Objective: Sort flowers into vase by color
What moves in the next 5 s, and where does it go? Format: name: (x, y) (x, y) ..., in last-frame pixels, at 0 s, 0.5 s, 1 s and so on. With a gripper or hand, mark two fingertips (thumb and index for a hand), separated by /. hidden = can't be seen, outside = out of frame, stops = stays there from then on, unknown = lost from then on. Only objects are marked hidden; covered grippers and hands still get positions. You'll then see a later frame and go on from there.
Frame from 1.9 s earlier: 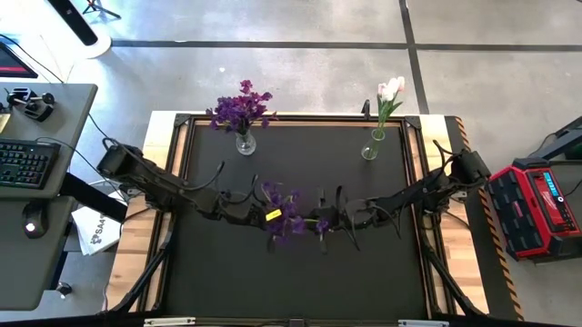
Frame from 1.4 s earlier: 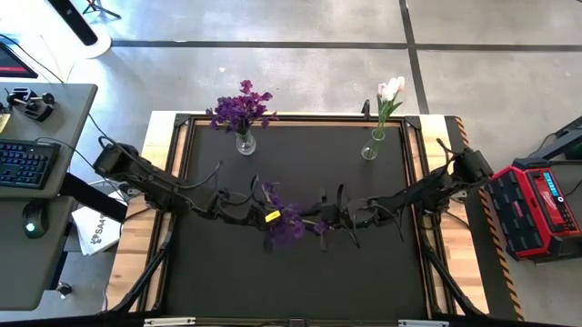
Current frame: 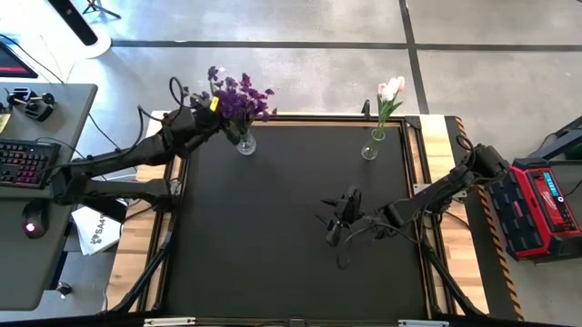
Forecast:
purple flower sprig: (221, 98) (218, 102) (221, 106) (228, 108) (234, 109) (245, 107) (247, 105) (238, 108) (232, 110) stops
left gripper: (243, 114)/(241, 111) (240, 117)/(238, 114) (242, 119)/(240, 116) (248, 121)/(246, 118) (252, 122)/(251, 119) (258, 119)/(256, 117) (257, 118)/(255, 116) (250, 119)/(249, 116) (248, 117)/(246, 114) (247, 116)/(245, 113) (255, 117)/(253, 114)

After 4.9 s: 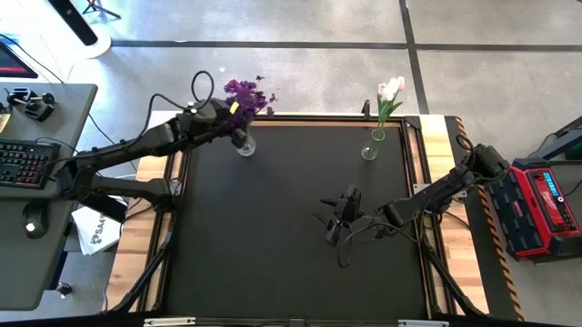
left gripper: (254, 117)/(252, 114) (259, 117)/(257, 114) (256, 117)/(254, 114) (248, 113)/(246, 110) (252, 116)/(250, 113) (254, 118)/(252, 116) (252, 119)/(250, 116) (251, 118)/(249, 116) (255, 122)/(248, 111) (252, 122)/(242, 107) (238, 113)/(230, 98)

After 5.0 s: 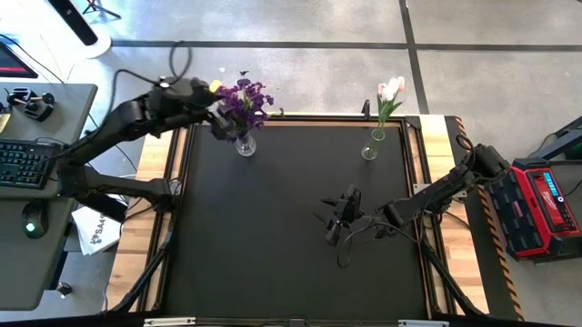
left gripper: (240, 112)/(232, 96) (216, 137)/(210, 125) (225, 163)/(222, 152) (226, 176)/(225, 164) (224, 180)/(223, 168) (225, 185)/(224, 173) (228, 188)/(228, 175) (229, 186)/(229, 173) (230, 182)/(229, 169) (229, 189)/(229, 176) (229, 192)/(230, 178)
right gripper: (321, 200)/(313, 213) (338, 203)/(337, 208) (356, 200)/(357, 210) (367, 203)/(369, 208) (369, 195)/(370, 198) (366, 192)/(366, 194) stops

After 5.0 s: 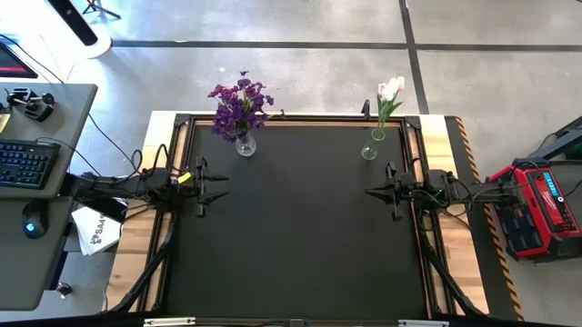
left gripper: (229, 193)/(230, 178) (229, 193)/(230, 178) (231, 190)/(231, 182) (233, 190)/(233, 188) stops
human hand: outside outside outside outside outside outside outside outside outside (2, 257)/(16, 242) (6, 239)/(21, 224)

